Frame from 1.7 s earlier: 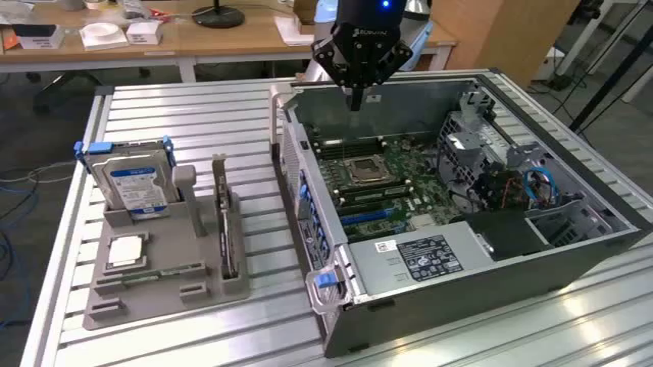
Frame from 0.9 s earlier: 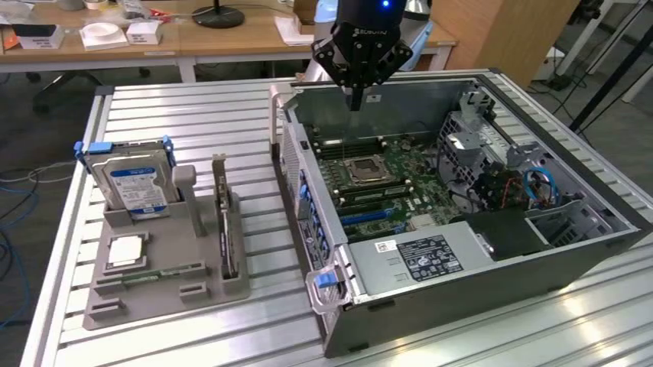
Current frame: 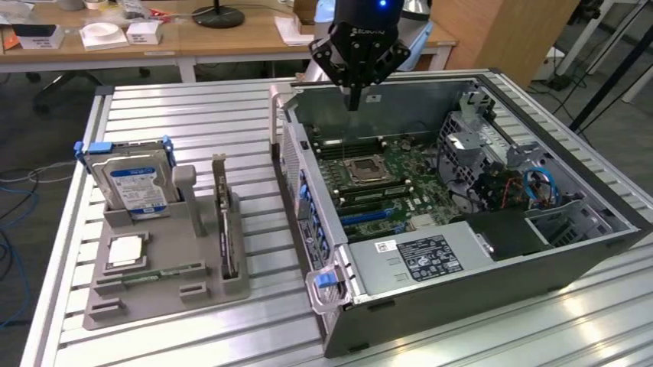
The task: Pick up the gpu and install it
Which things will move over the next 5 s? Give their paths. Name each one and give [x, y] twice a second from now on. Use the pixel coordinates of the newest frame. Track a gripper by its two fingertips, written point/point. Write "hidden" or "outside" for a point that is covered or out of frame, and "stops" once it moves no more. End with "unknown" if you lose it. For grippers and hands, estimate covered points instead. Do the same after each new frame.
gripper: [350, 107]/[350, 107] [342, 109]/[341, 109] [331, 112]/[331, 112] [318, 114]/[317, 114] [304, 116]/[303, 116] [291, 119]/[290, 119] [274, 122]/[274, 122] [258, 124]/[258, 124] [242, 127]/[241, 127] [225, 130]/[225, 130] [215, 131]/[215, 131]

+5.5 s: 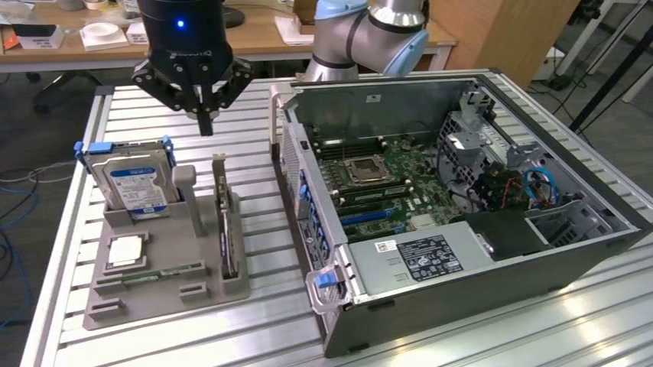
gripper: [207, 132]/[207, 132] [206, 132]/[205, 132] [206, 132]/[205, 132] [206, 132]/[205, 132] [206, 132]/[205, 133] [216, 132]/[195, 133] [221, 131]/[190, 133] [223, 131]/[188, 134] [224, 136]/[188, 138] [224, 142]/[189, 144] [225, 146]/[189, 149]

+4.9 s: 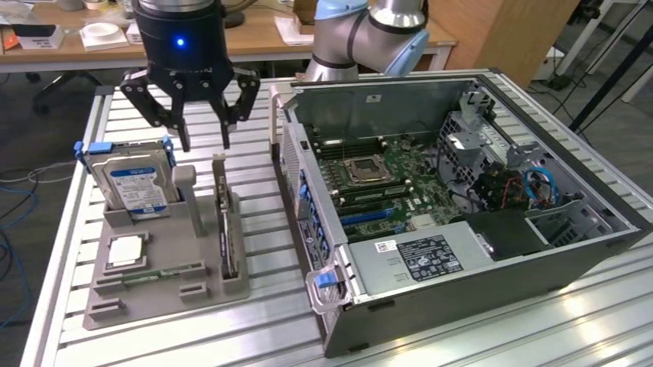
gripper: [225, 145]/[189, 148] [225, 150]/[189, 152] [225, 154]/[189, 157] [224, 158]/[188, 161] [223, 162]/[187, 165] [222, 165]/[186, 168] [222, 166]/[186, 169] [222, 167]/[186, 170] [222, 171]/[187, 174] [223, 176]/[188, 179] [224, 180]/[190, 183]

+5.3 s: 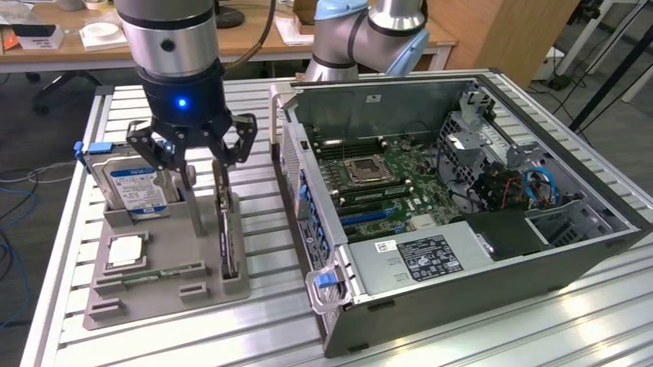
gripper: [225, 183]/[191, 186] [226, 188]/[192, 191] [227, 192]/[194, 195] [228, 196]/[195, 200] [228, 197]/[196, 201] [228, 199]/[196, 203] [230, 203]/[198, 207] [232, 206]/[201, 210] [234, 210]/[203, 214] [235, 215]/[204, 219] [237, 220]/[205, 224]

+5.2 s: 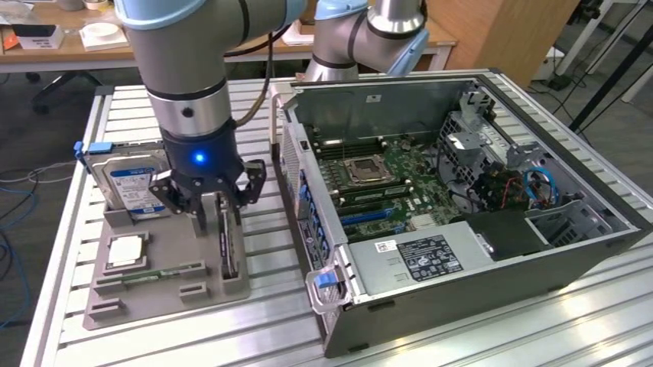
gripper: [237, 222]/[206, 226] [238, 226]/[207, 230] [239, 230]/[208, 234] stops

